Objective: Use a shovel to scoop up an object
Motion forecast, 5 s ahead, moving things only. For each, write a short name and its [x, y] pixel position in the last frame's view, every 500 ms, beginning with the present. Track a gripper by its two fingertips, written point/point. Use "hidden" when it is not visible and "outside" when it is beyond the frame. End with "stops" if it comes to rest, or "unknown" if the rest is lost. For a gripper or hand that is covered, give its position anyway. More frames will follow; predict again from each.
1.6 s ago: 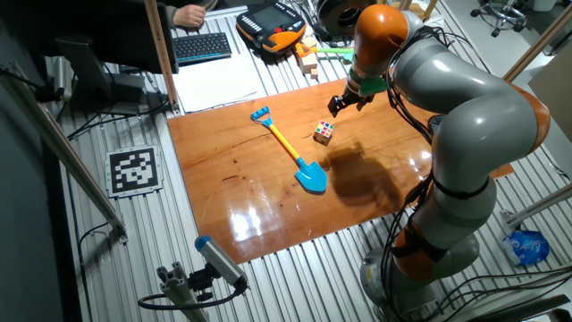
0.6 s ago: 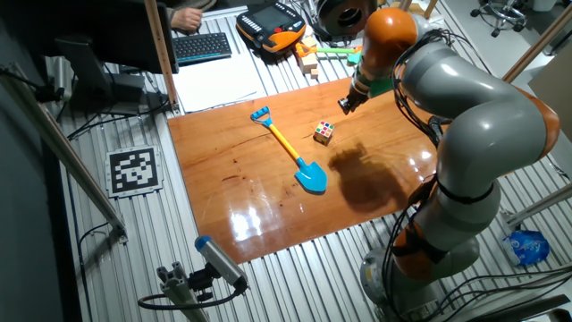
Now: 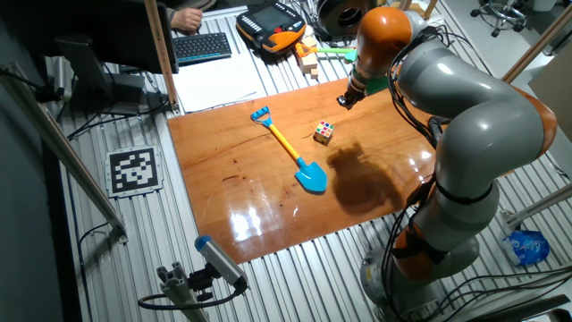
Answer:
gripper: [348, 109]/[348, 109] [348, 109]/[348, 109] [347, 109]/[347, 109] [345, 110]/[345, 110] [332, 109]/[332, 109] [318, 113]/[318, 113] [303, 119]/[303, 119] stops

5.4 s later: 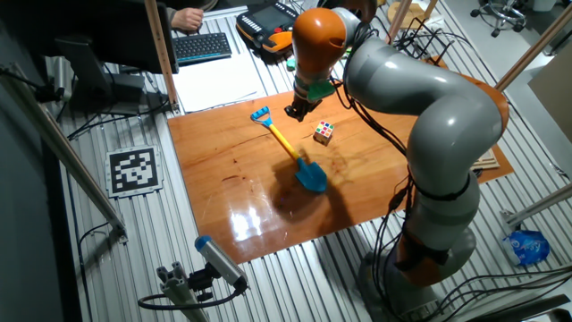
gripper: [300, 121]/[300, 121] [295, 123]/[295, 123] [287, 125]/[287, 125] [281, 129]/[281, 129] [281, 130]/[281, 130] [282, 131]/[282, 131] stops

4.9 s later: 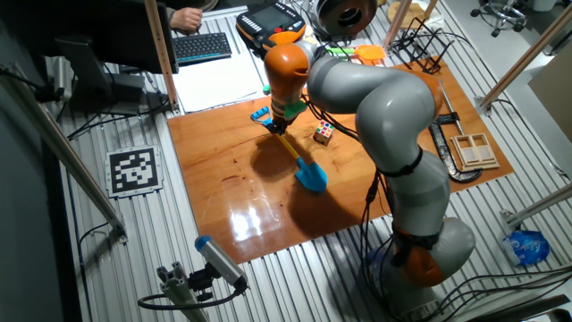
blue and yellow toy shovel: [291, 151] [291, 151] [291, 151] [291, 151] [291, 151] [292, 150] [293, 146] [295, 142] [297, 138] [304, 135] [304, 136]
gripper: [280, 134]/[282, 133] [279, 136]/[281, 134] [276, 139]/[283, 136] [276, 139]/[282, 136] [277, 139]/[280, 137] [278, 137]/[281, 135] [279, 132]/[283, 130] [280, 128]/[284, 126] [282, 126]/[286, 124] [290, 123]/[294, 121] [289, 123]/[293, 121]

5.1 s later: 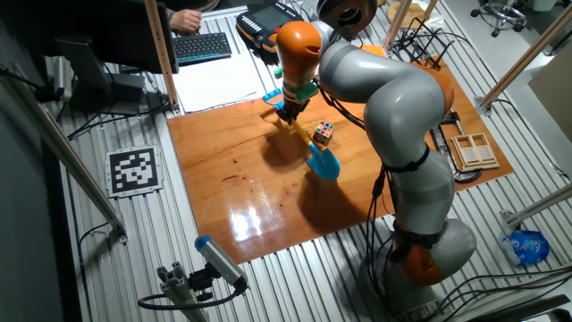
blue and yellow toy shovel: [304, 136] [303, 137] [300, 140] [301, 137] [312, 129] [325, 123] [330, 120] [326, 121] [326, 120] [332, 115] [345, 110]
gripper: [289, 123]/[293, 121] [289, 123]/[293, 121] [289, 123]/[294, 122] [293, 119]/[297, 118] [305, 110]/[309, 109] [318, 105]/[322, 104] [321, 104]/[325, 104] [321, 104]/[325, 104] [321, 104]/[325, 104] [331, 94]/[335, 94] [343, 92]/[348, 93]

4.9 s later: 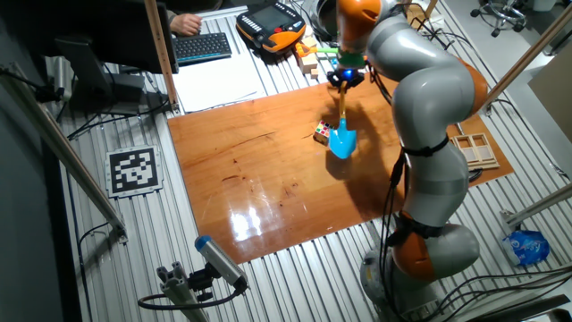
blue and yellow toy shovel: [342, 110] [354, 108] [354, 106] [352, 105] [350, 103] [350, 101] [362, 97] [369, 93] [375, 92] [379, 93] [380, 94]
gripper: [341, 92]/[345, 93] [352, 91]/[357, 91] [351, 91]/[356, 91] [352, 91]/[356, 92] [352, 90]/[356, 92] [355, 87]/[359, 89] [368, 83]/[372, 85] [377, 80]/[381, 83] [385, 80]/[388, 83] [389, 82]/[392, 85] [391, 83]/[394, 86]

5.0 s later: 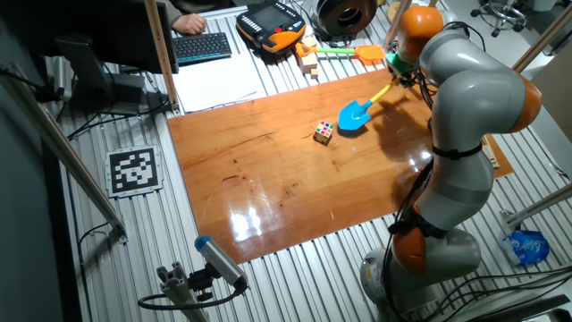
blue and yellow toy shovel: [380, 94] [378, 95] [377, 99] [377, 99] [377, 101] [378, 102] stops
gripper: [391, 83]/[394, 86] [390, 84]/[393, 87] [389, 87]/[392, 91] [390, 88]/[393, 92] [393, 90]/[395, 94] [392, 92]/[395, 96] [392, 93]/[394, 97] stops

